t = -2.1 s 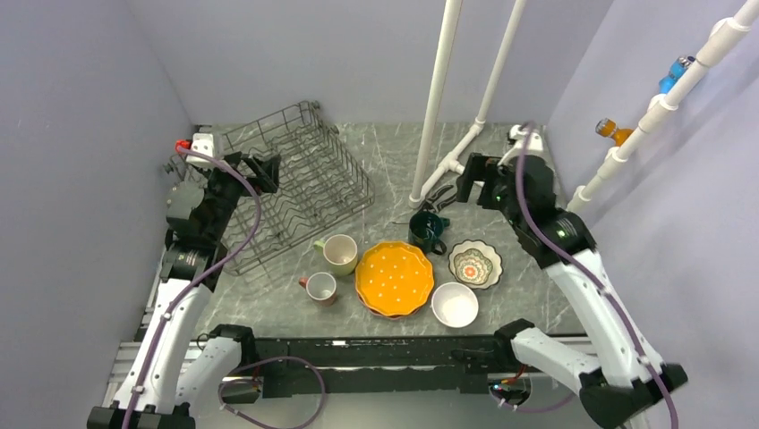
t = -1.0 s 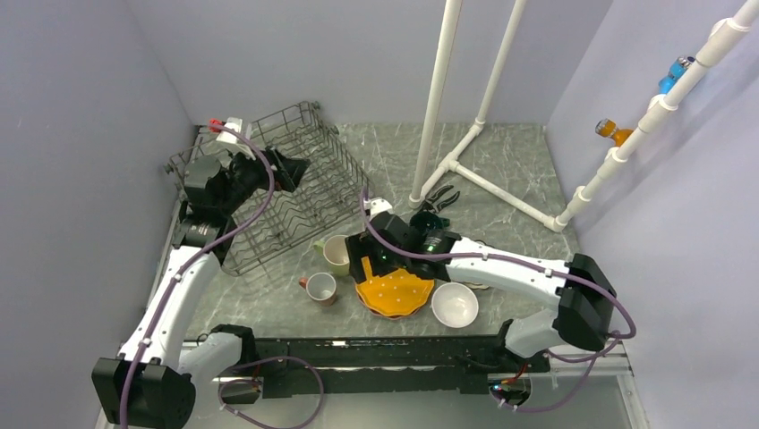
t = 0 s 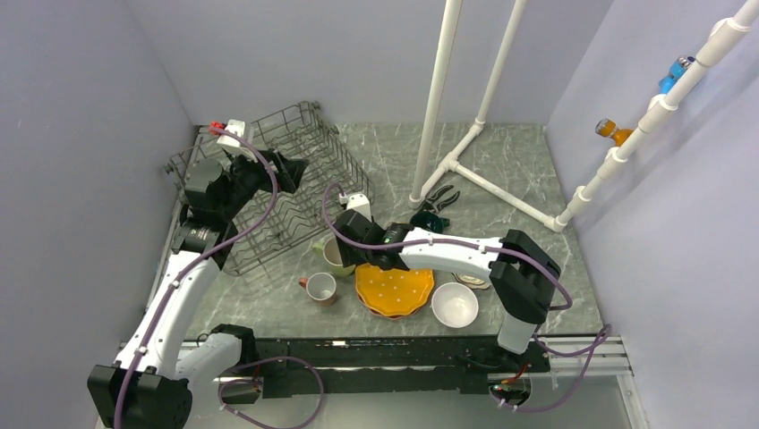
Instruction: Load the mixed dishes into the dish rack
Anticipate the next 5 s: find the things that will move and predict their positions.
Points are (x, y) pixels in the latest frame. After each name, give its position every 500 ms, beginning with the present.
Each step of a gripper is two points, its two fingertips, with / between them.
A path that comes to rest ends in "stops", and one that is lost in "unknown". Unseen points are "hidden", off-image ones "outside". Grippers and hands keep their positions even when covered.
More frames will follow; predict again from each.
light green mug: (339, 255) (337, 260) (338, 258) (338, 257) (342, 252) (387, 232) (421, 226) (421, 216) (415, 205) (410, 206) (398, 210)
robot's left gripper: (275, 152)/(306, 160) (279, 155)/(309, 162) (281, 155)/(310, 162) (283, 157)/(311, 163) (282, 156)/(311, 162) (306, 153)/(327, 158) (393, 211)/(393, 204) (400, 215)/(400, 206) (401, 219)/(402, 213) (395, 219)/(397, 215) (381, 229)/(383, 228)
robot's right gripper: (345, 255)/(362, 250) (350, 253)/(357, 251) (356, 231)/(357, 231) (348, 244)/(356, 242) (355, 246)/(359, 245) (397, 221)/(402, 220) (443, 212)/(448, 211) (434, 203)/(439, 201) (426, 192)/(430, 190) (422, 197)/(426, 194) (400, 210)/(421, 196)

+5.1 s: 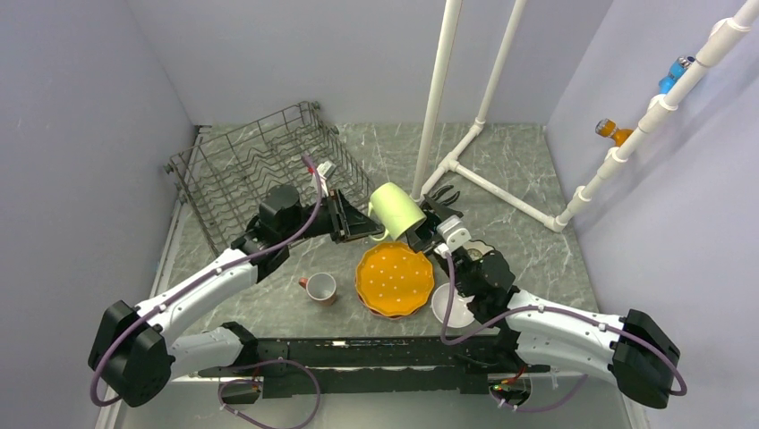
light green mug: (396, 211) (372, 208) (339, 194) (315, 163) (307, 147) hidden hidden hidden hidden hidden (304, 124)
robot's left gripper: (382, 229)/(384, 228) (358, 225)/(361, 225) (322, 209)/(326, 208) (306, 178)/(310, 178) (296, 163)/(301, 162) (302, 137)/(306, 136) (298, 134)/(302, 133) (301, 136)/(304, 135) (303, 137)/(313, 133) (304, 137)/(319, 130) (280, 143)/(311, 131)
robot's right gripper: (397, 212)/(420, 195) (388, 219)/(423, 193) (396, 213)/(432, 195) (424, 202)/(458, 200) (428, 201)/(462, 201) (426, 204)/(462, 203) (425, 208)/(461, 205) stops

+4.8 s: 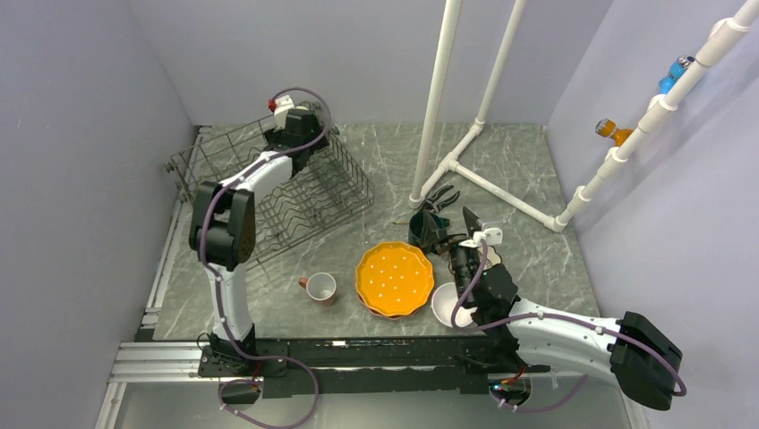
small salmon-pink mug: (320, 288) (320, 288) (320, 288) (320, 288) (320, 288) (322, 288) (325, 290) (369, 256) (416, 232) (421, 221) (424, 212)
robot's left gripper: (290, 151)/(318, 138) (259, 146)/(295, 141) (279, 151)/(313, 155) (279, 148)/(316, 157) (271, 147)/(310, 155) (271, 148)/(310, 155) (275, 151)/(312, 158) (304, 159)/(336, 168) (375, 189)/(388, 194) (407, 218)/(411, 219) (410, 222)/(411, 220)
robot's right gripper: (424, 210)/(461, 207) (405, 203)/(442, 199) (376, 228)/(409, 222) (336, 264)/(367, 253) (324, 285)/(347, 272) (325, 285)/(336, 278) (331, 281)/(335, 279) (375, 247)/(379, 245) (430, 225)/(434, 223) (444, 209)/(448, 207) (432, 205)/(435, 203)

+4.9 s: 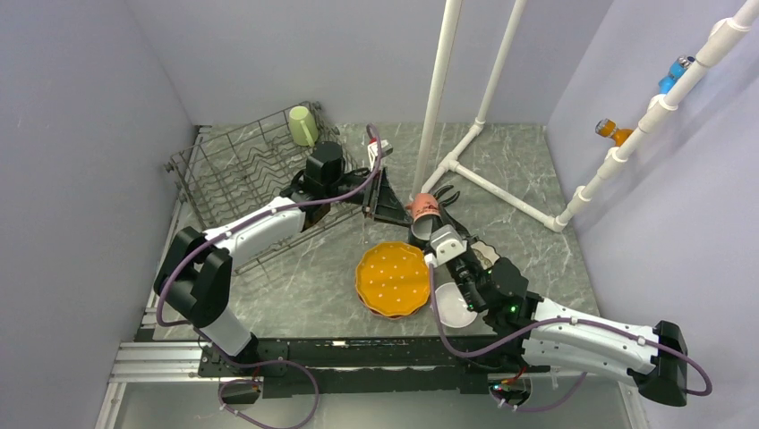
small salmon-pink mug: (425, 213) (422, 207) (418, 205) (413, 202) (394, 183) (351, 160) hidden hidden hidden hidden hidden
robot's left gripper: (411, 224)/(413, 222) (409, 221)/(410, 219) (407, 227)/(407, 225) (403, 226)/(403, 225) (384, 199)/(384, 199) (348, 175)/(350, 176) (318, 186)/(321, 186) (319, 171)/(322, 171) (320, 169)/(323, 168) (325, 163)/(328, 161) (326, 165)/(334, 161)
robot's right gripper: (432, 207)/(436, 205) (431, 205)/(434, 203) (425, 209)/(427, 207) (421, 212)/(426, 207) (391, 231)/(417, 204) (389, 244)/(417, 217) (382, 249)/(412, 224) (397, 237)/(432, 222) (413, 230)/(449, 221) stops

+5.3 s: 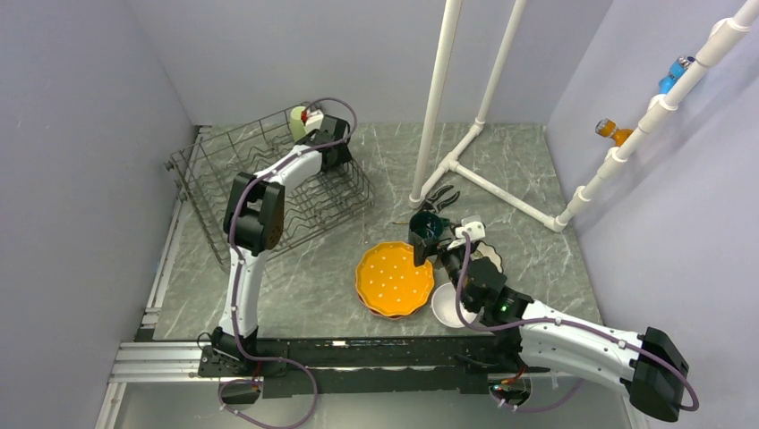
dark green mug: (427, 231) (427, 231) (427, 231) (427, 231) (427, 231) (427, 230) (427, 228) (438, 217) (443, 204) (427, 192) (417, 179)
robot's left gripper: (318, 169)/(342, 159) (297, 146)/(330, 137) (295, 154)/(329, 159) (293, 149)/(330, 156) (292, 146)/(329, 154) (292, 147)/(327, 155) (283, 145)/(317, 150) (290, 149)/(322, 153) (352, 163)/(369, 167) (401, 194)/(405, 207) (396, 183)/(399, 190)
robot's right gripper: (412, 233)/(447, 223) (409, 237)/(444, 226) (401, 235)/(436, 224) (415, 214)/(451, 205) (405, 224)/(431, 217) (408, 226)/(414, 225) (410, 226)/(413, 225) (424, 205)/(427, 205) (456, 193)/(458, 194) (433, 181)/(432, 182) (432, 169)/(430, 170)

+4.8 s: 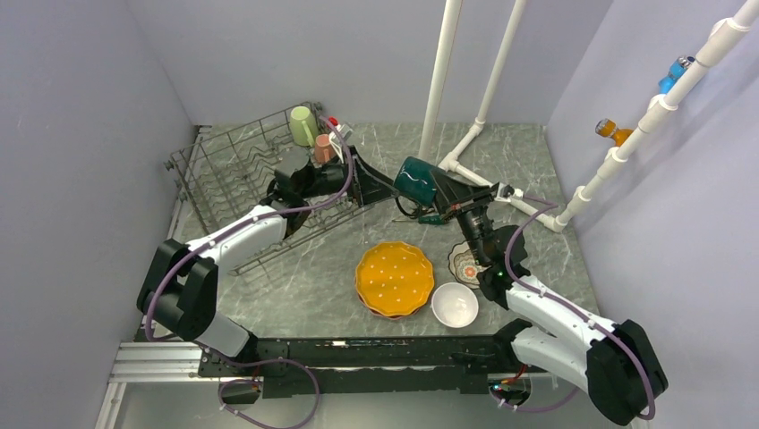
dark green mug: (419, 185) (413, 169) (409, 170) (404, 173) (400, 176) (343, 159) (331, 169) (337, 184) stops
robot's left gripper: (396, 185)/(400, 194) (403, 193)/(406, 204) (402, 195)/(403, 200) (394, 192)/(394, 194) (389, 195)/(390, 196) (333, 174)/(337, 174) (322, 186)/(326, 187) (332, 190)/(336, 190) (335, 193)/(339, 193) (328, 192)/(351, 191) (308, 160)/(341, 160)
robot's right gripper: (430, 171)/(428, 172) (433, 158)/(431, 159) (426, 160)/(424, 161) (418, 164)/(417, 165) (425, 169)/(417, 176) (420, 184)/(432, 193) (420, 203)/(440, 204) (431, 214)/(453, 211) (434, 213)/(457, 210) (436, 219)/(459, 216) (428, 234)/(450, 236)

